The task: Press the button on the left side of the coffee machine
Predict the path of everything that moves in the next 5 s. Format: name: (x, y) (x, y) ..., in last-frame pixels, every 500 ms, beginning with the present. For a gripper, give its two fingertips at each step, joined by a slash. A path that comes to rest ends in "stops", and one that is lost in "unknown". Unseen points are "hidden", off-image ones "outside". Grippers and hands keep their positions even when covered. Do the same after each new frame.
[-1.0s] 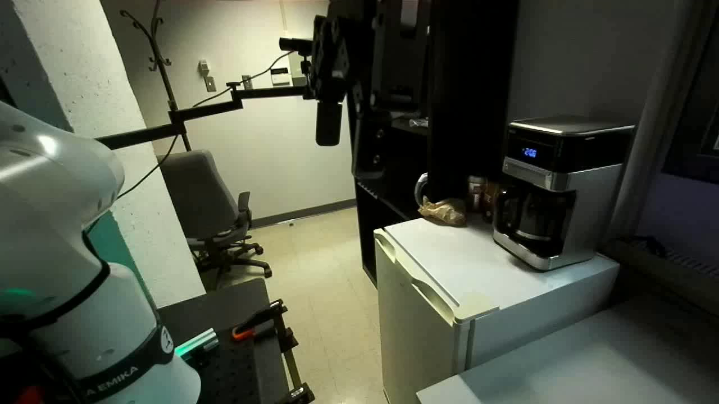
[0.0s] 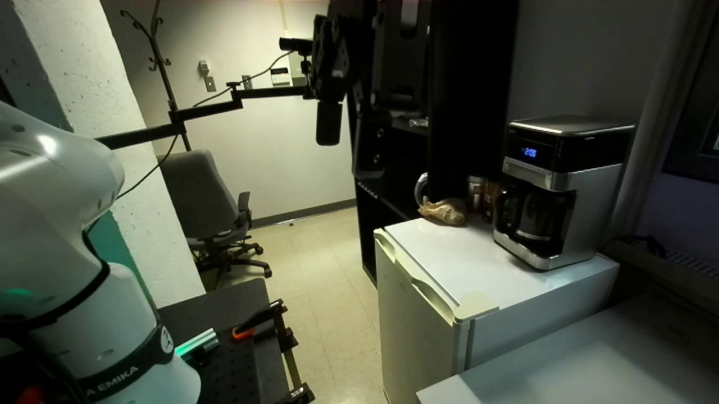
gripper: (367, 180)/(330, 151) (404, 173)/(357, 153) (451, 169)/(396, 166) (484, 162)/(431, 178) (507, 150)/(463, 178) (514, 149)/(483, 175) (507, 165)/(498, 173) (501, 170)/(501, 170) stops

